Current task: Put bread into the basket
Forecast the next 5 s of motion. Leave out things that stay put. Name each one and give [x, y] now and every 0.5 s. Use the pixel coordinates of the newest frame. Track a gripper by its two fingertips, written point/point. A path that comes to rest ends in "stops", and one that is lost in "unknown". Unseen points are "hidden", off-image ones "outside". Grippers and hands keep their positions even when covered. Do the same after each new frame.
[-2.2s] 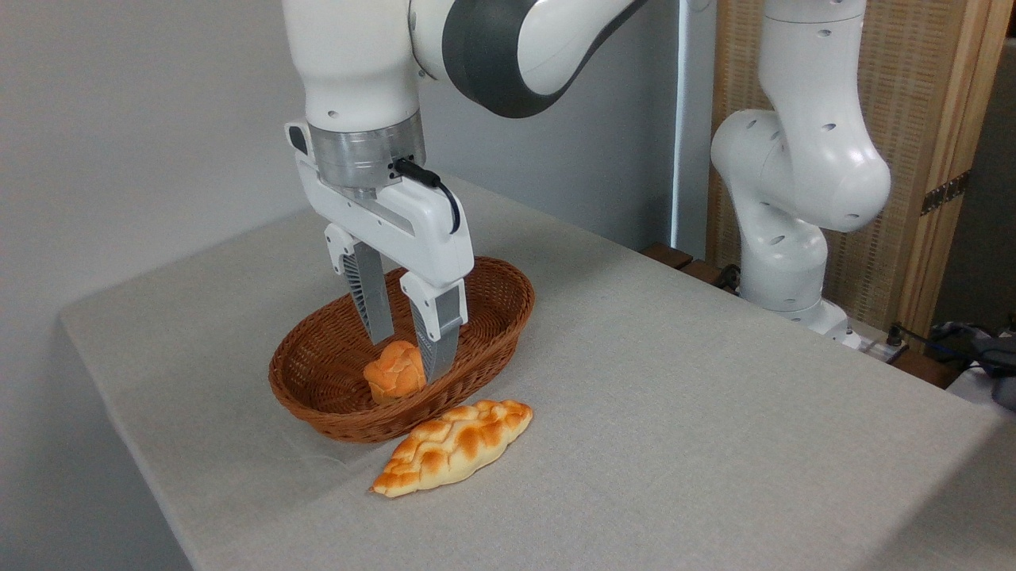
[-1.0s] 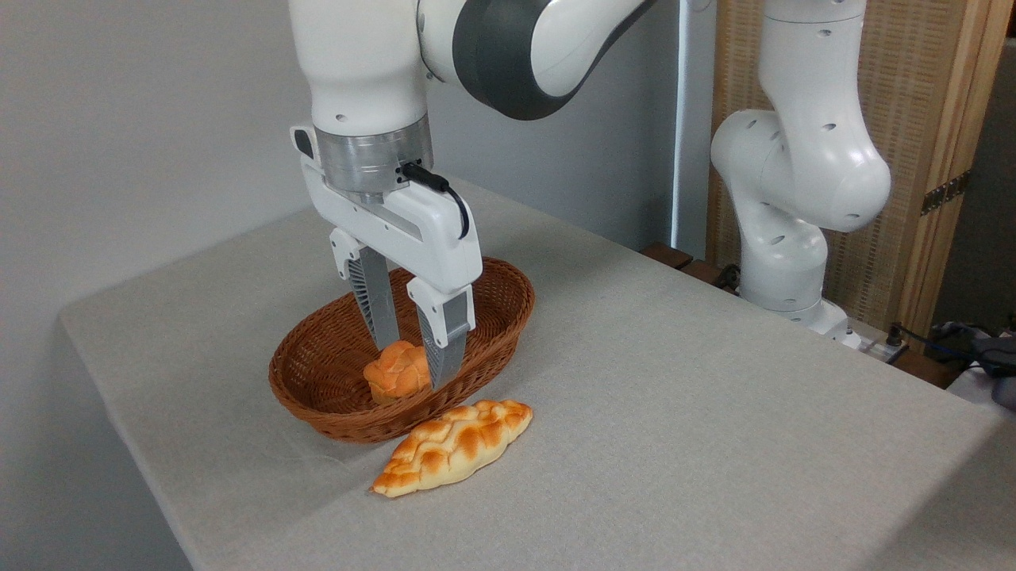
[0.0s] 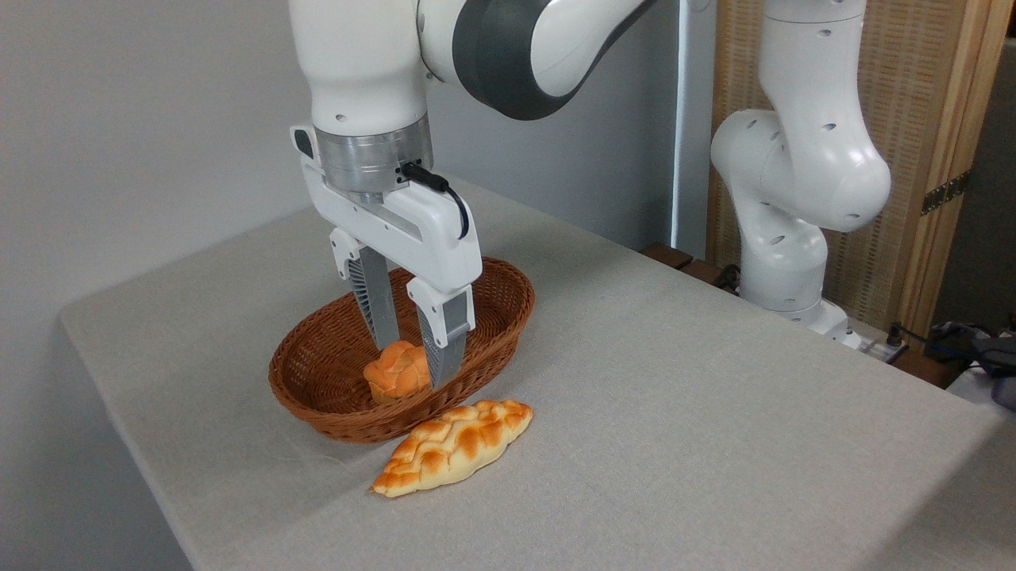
robot gripper: [441, 387]/[387, 347] [441, 387]/[387, 347] [444, 389]/[389, 349] [452, 396]/[397, 353] [463, 406]/[410, 358] [503, 422]/[457, 371] [513, 438]/[487, 383] [511, 451]/[498, 394] [505, 459]/[499, 402] [497, 466]/[498, 409] [489, 473]/[497, 416]

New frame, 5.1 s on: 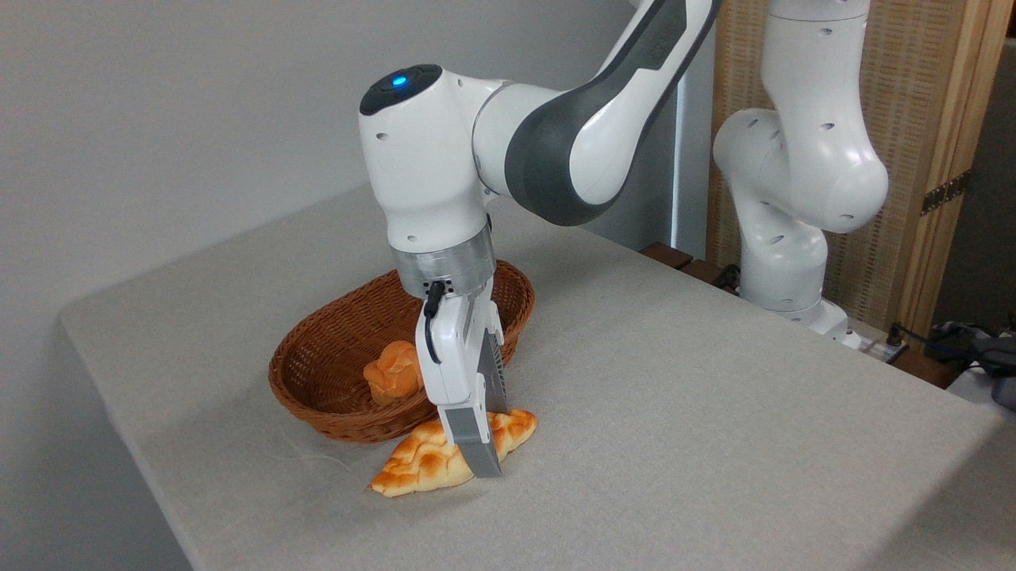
long braided bread: [452, 450] [451, 447] [451, 449] [451, 450] [451, 452] [421, 421] [392, 391] [359, 352] [386, 336] [405, 324] [389, 325]
robot gripper: [487, 474]/[497, 417] [497, 473]/[494, 417] [496, 464]/[493, 422] [495, 456]/[493, 427] [494, 447]/[492, 431] [466, 413]/[464, 397] [438, 378]/[435, 363] [406, 336]/[403, 324] [422, 324]/[413, 300] [439, 319]/[421, 284] [459, 343]/[424, 300]

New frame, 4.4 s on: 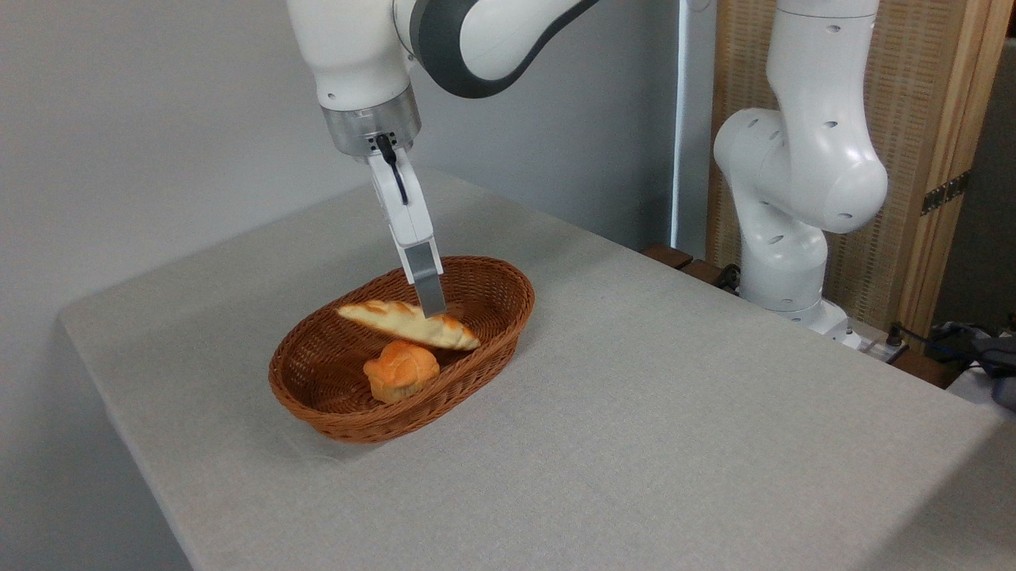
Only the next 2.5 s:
long braided bread: [408, 324] [392, 324] [379, 325] stops
robot gripper: [435, 314]/[421, 281] [455, 338]/[423, 297] [475, 359]/[428, 312] [482, 365]/[434, 318] [476, 361]/[429, 315] [470, 357]/[424, 311]

